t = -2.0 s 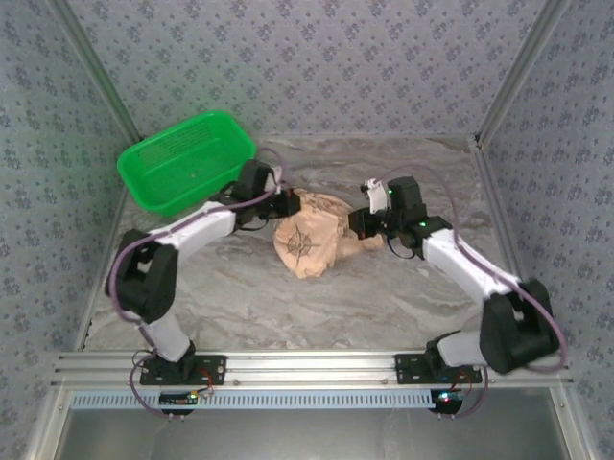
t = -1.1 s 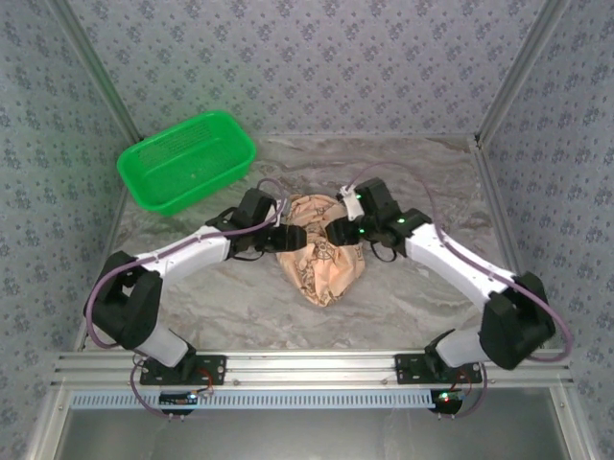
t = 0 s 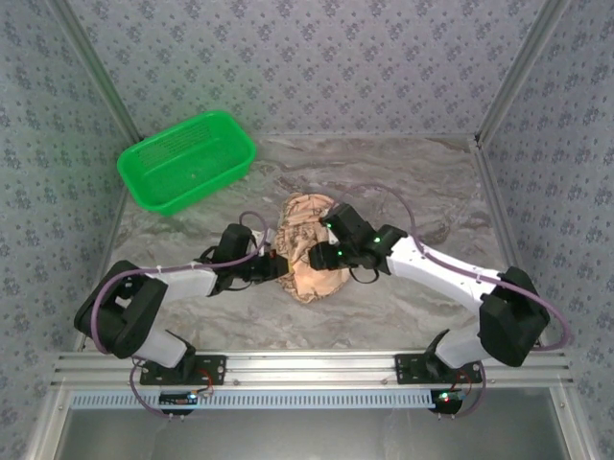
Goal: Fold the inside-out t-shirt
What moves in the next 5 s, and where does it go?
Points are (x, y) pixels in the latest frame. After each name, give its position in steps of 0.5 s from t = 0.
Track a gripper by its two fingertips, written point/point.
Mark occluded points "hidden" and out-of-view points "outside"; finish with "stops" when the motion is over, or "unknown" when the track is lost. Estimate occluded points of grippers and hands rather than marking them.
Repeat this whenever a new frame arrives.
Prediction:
peach patterned t-shirt: (312, 247) (313, 247) (316, 248) (320, 249) (323, 250) stops
robot's left gripper: (291, 268)/(291, 268) (295, 260)/(295, 260) (272, 238)/(272, 238) (293, 243)/(305, 245) (302, 245)/(302, 245) (280, 264)/(291, 262) (297, 246)/(311, 248) (295, 257)/(302, 257) (299, 253)/(299, 253) (301, 237)/(301, 237) (288, 273)/(300, 276)
robot's right gripper: (314, 259)/(328, 257) (312, 264)/(312, 264) (371, 251)/(371, 251) (337, 240)/(353, 240) (345, 237)/(346, 237) (347, 273)/(361, 271) (334, 260)/(351, 257) (350, 262)/(361, 260) (341, 268)/(356, 263) (336, 232)/(337, 232) (359, 293)/(359, 293)

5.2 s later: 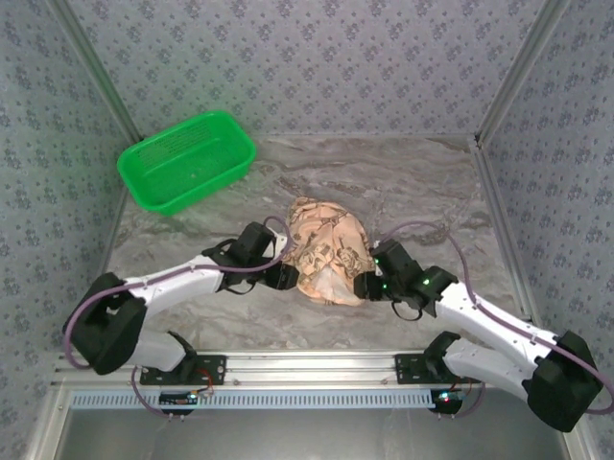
robot's left gripper: (284, 274)/(297, 278) (294, 260)/(306, 264) (295, 254)/(296, 254) (290, 250)/(292, 249) (285, 251)/(294, 250) (293, 254)/(305, 256) (289, 249)/(304, 253) (291, 247)/(306, 246) (287, 250)/(299, 248) (292, 257)/(296, 256) (286, 260)/(297, 258)
robot's right gripper: (357, 287)/(370, 286) (334, 276)/(346, 266) (332, 266)/(333, 265) (333, 258)/(335, 254) (336, 284)/(338, 268) (331, 265)/(332, 264) (328, 252)/(331, 243) (321, 270)/(321, 267) (318, 260)/(320, 248) (323, 274)/(324, 265) (325, 259)/(325, 259)

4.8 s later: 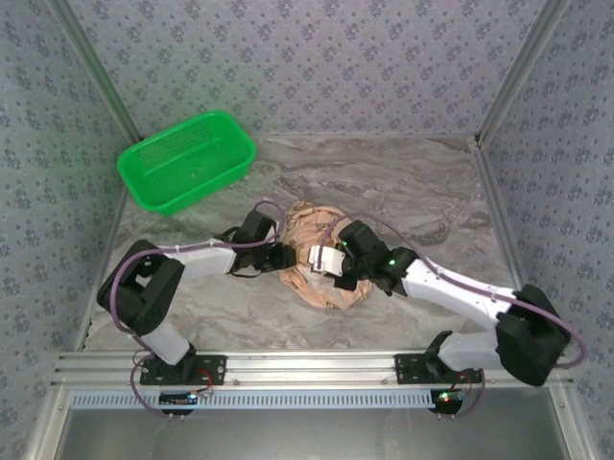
peach patterned t-shirt: (324, 256) (325, 260) (327, 260) (330, 260) (331, 260) (331, 260) (332, 260) (331, 260) (331, 260) (329, 260) (335, 229)
robot's left gripper: (287, 262)/(295, 261) (292, 251)/(305, 249) (299, 250)/(313, 257) (303, 271)/(317, 279) (310, 270)/(314, 272) (308, 277)/(318, 282) (304, 274)/(304, 274) (299, 272)/(299, 272) (301, 279)/(302, 279) (298, 277)/(298, 277) (294, 211)/(294, 211)
robot's right gripper: (325, 269)/(325, 268) (331, 243)/(331, 242) (332, 236)/(333, 235) (336, 230)/(336, 230) (345, 235)/(345, 234) (343, 240)/(343, 240) (337, 241)/(353, 232) (344, 273)/(373, 270) (357, 275)/(358, 275) (360, 263)/(361, 263) (369, 198)/(370, 198)

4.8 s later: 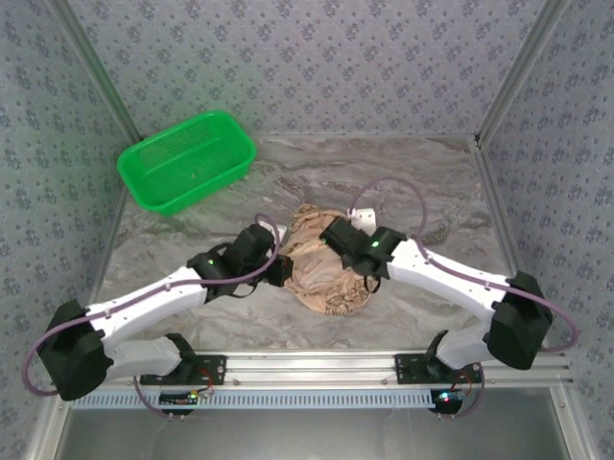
peach patterned t-shirt: (328, 260) (344, 184) (364, 198) (345, 200) (338, 195) (337, 190) (341, 218) (343, 235) (343, 239) stops
robot's left gripper: (291, 266)/(291, 266) (306, 103)/(306, 103) (298, 160)/(299, 160) (292, 115)/(292, 115) (292, 55)/(292, 55) (291, 237)/(291, 237) (292, 268)/(309, 276) (266, 247)/(283, 247) (287, 261)/(303, 262) (320, 270)/(335, 274) (325, 276)/(325, 276)
robot's right gripper: (363, 248)/(364, 248) (395, 109)/(396, 110) (431, 144)/(432, 143) (395, 113)/(396, 114) (401, 48)/(402, 49) (380, 225)/(381, 225) (377, 284)/(399, 288) (338, 260)/(351, 260) (319, 291)/(339, 289) (347, 277)/(359, 278) (360, 276)/(360, 276)

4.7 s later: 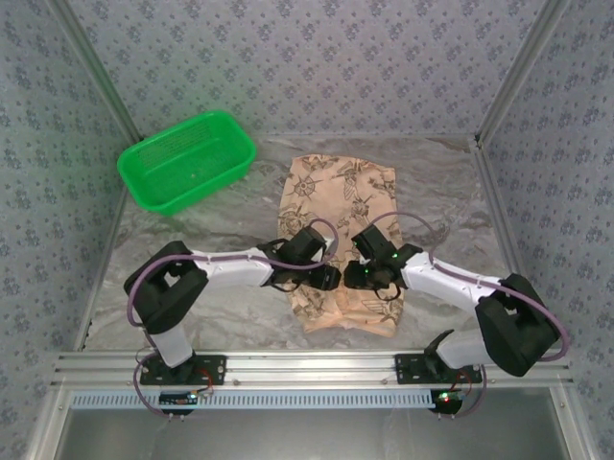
robot's left gripper: (323, 276)/(336, 280) (319, 274)/(319, 274) (307, 282)/(319, 286) (325, 280)/(330, 283) (322, 263)/(322, 263) (328, 270)/(328, 270) (325, 269)/(325, 269) (313, 265)/(321, 266) (312, 257)/(323, 264) (324, 248)/(333, 258) (334, 247)/(338, 252)
robot's right gripper: (349, 281)/(357, 281) (369, 274)/(370, 274) (370, 280)/(378, 280) (347, 281)/(358, 282) (358, 284)/(358, 284) (338, 276)/(348, 274) (344, 268)/(344, 268) (348, 245)/(348, 245) (344, 234)/(345, 235) stops

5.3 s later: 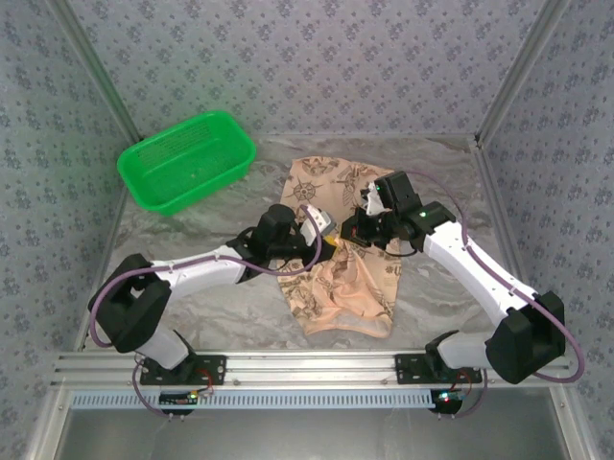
robot's left gripper: (339, 246)/(339, 246) (329, 237)/(329, 237) (328, 241)/(328, 241) (328, 243)/(328, 243) (329, 243)/(329, 243) (329, 242)/(329, 242) (328, 242)/(328, 242) (325, 241)/(325, 241) (319, 240)/(319, 240) (304, 243)/(304, 243) (293, 248)/(300, 247)
robot's right gripper: (340, 237)/(340, 237) (347, 240)/(360, 239) (326, 270)/(339, 265) (334, 263)/(348, 262) (332, 263)/(340, 265) (334, 265)/(342, 269) (331, 260)/(337, 264) (327, 254)/(332, 258) (329, 253)/(329, 253) (327, 264)/(336, 268) (319, 254)/(327, 258)

